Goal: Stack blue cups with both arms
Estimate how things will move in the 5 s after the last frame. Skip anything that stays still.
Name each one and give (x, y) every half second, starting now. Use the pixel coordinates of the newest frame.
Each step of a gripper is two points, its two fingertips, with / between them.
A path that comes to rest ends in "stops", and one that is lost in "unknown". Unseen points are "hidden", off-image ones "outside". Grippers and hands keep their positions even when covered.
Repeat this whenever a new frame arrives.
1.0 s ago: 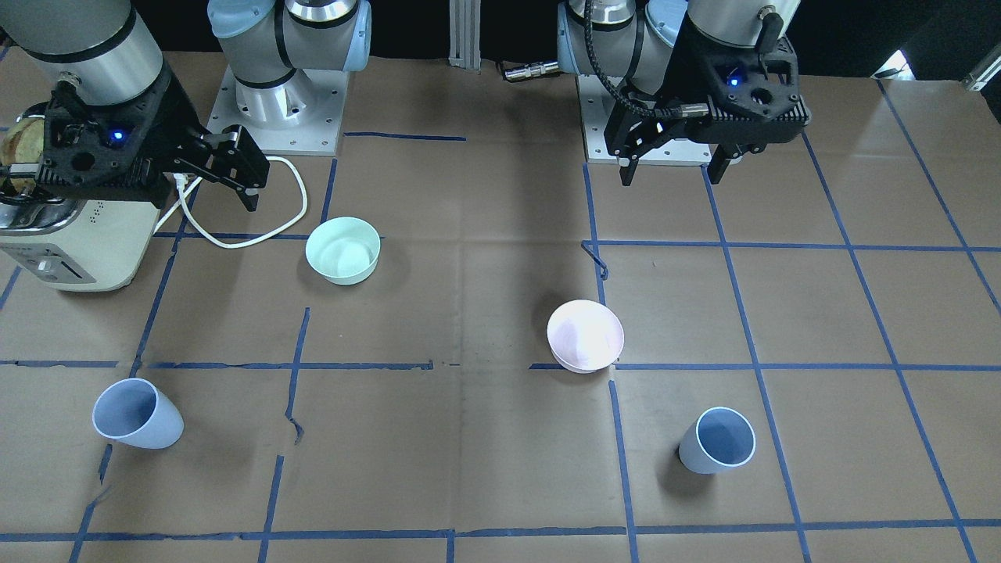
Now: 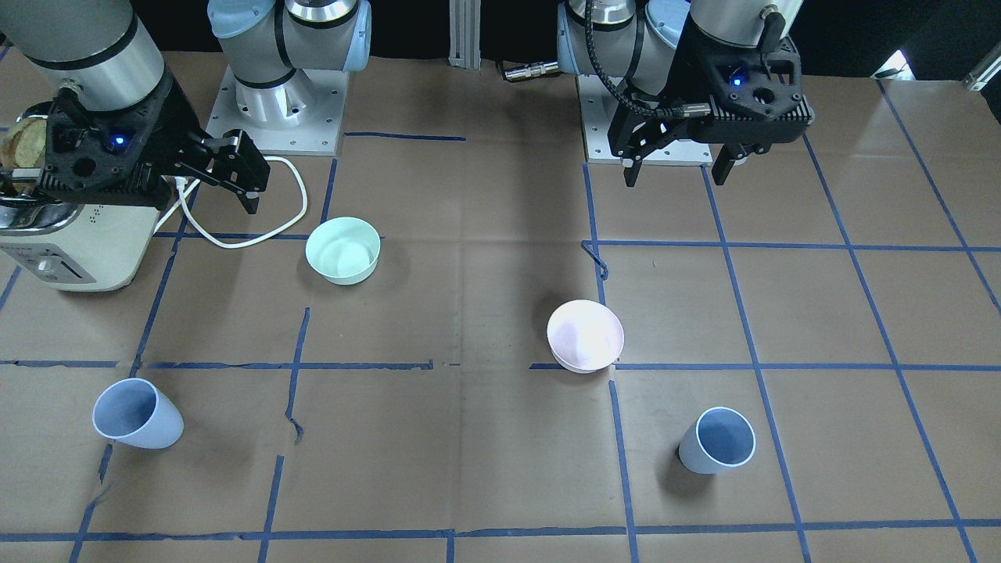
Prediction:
blue cup: (138, 414) (138, 414) (138, 414) (138, 414) (138, 414) (138, 414) (124, 411) (107, 406) (101, 374) (98, 334) (95, 294)
blue cup: (716, 441) (716, 441) (716, 441) (716, 441) (716, 441) (716, 441) (697, 440) (674, 440) (614, 444) (543, 450) (473, 456)
robot's left gripper: (712, 181)/(631, 182) (759, 214)/(680, 217) (787, 309)/(713, 313) (777, 380)/(707, 383) (748, 422)/(683, 425) (719, 437)/(666, 438) (695, 440)/(681, 440) (663, 433)/(660, 433) (536, 430)/(533, 430) (445, 440)/(441, 439) (459, 432)/(411, 430)
robot's right gripper: (252, 211)/(170, 207) (178, 251)/(87, 250) (57, 322)/outside (83, 396)/(1, 406) (126, 404)/(54, 411) (138, 399)/(80, 405) (121, 403)/(104, 405) (81, 406)/(78, 406) (40, 327)/(36, 327) (51, 274)/(47, 274) (55, 273)/(51, 272)

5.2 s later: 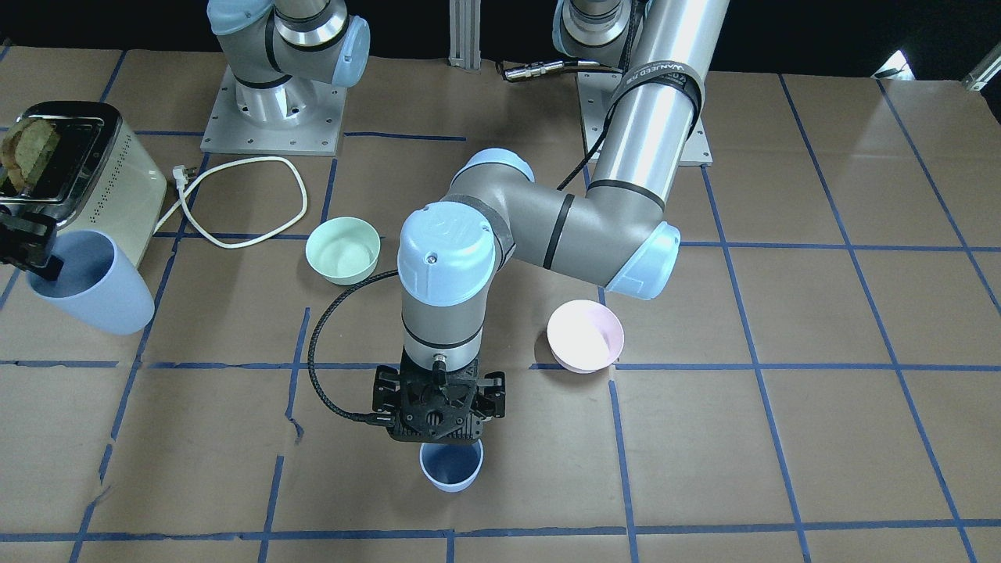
blue cup: (94, 281) (187, 332) (281, 383) (380, 406) (433, 424) (452, 427) (459, 431) (456, 438) (454, 442) stops
robot's left gripper: (469, 423)/(406, 420) (534, 333)/(455, 329) (656, 213)/(574, 205) (698, 182)/(620, 179) (716, 189)/(638, 189) stops
robot's right gripper: (56, 273)/(52, 272) (67, 294)/(63, 294) (199, 374)/(195, 373) (370, 388)/(366, 387) (402, 408)/(399, 407) (426, 416)/(423, 415) (430, 414)/(427, 414) (427, 434)/(424, 433) (437, 444)/(403, 437) (373, 420)/(296, 409) (269, 293)/(187, 286)

